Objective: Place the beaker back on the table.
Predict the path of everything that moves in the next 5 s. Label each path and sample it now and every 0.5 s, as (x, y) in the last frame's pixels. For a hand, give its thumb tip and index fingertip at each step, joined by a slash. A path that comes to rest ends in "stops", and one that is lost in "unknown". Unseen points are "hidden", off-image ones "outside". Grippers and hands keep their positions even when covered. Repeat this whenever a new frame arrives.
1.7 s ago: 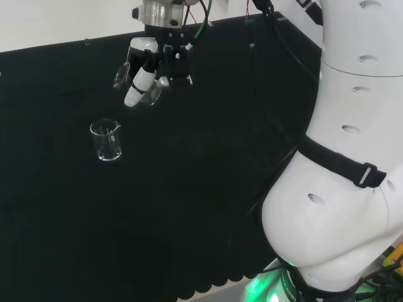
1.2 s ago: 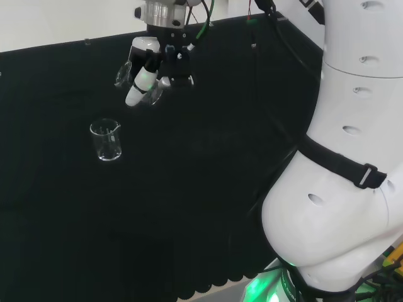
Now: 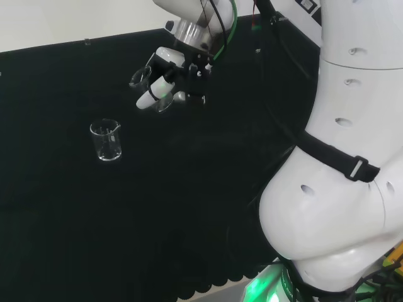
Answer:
clear glass beaker: (152, 89) (151, 95) (149, 101) (149, 107) (148, 113) (147, 115) (145, 116) (145, 118) (146, 119) (146, 121) (147, 122)
white five-fingered robot hand: (139, 106)/(141, 74) (139, 111)/(140, 81) (139, 117)/(138, 88) (139, 122)/(137, 95) (139, 128)/(135, 103) (137, 129)/(134, 104) (136, 130)/(133, 105) (135, 131)/(133, 107) (136, 133)/(135, 109) (137, 133)/(135, 110) (137, 136)/(136, 112)

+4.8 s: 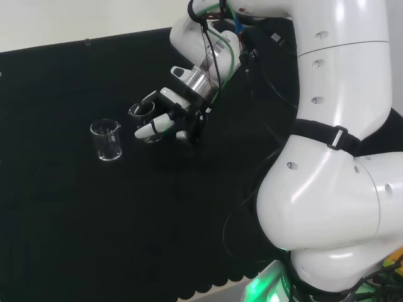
clear glass beaker: (146, 122) (147, 123) (148, 124) (149, 124) (149, 125) (151, 127) stops
white five-fingered robot hand: (137, 135)/(135, 112) (138, 136)/(136, 113) (139, 137)/(137, 114) (139, 138)/(138, 115) (139, 139)/(138, 115) (140, 140)/(139, 116) (142, 139)/(137, 114) (144, 136)/(139, 111) stops

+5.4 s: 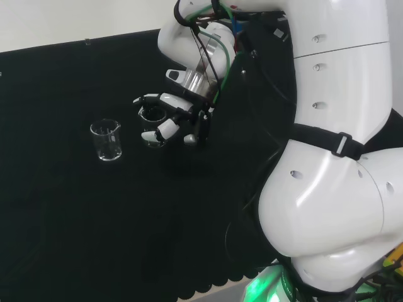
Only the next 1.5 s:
white five-fingered robot hand: (143, 135)/(133, 103) (150, 128)/(141, 94) (159, 120)/(151, 85) (167, 113)/(159, 75)

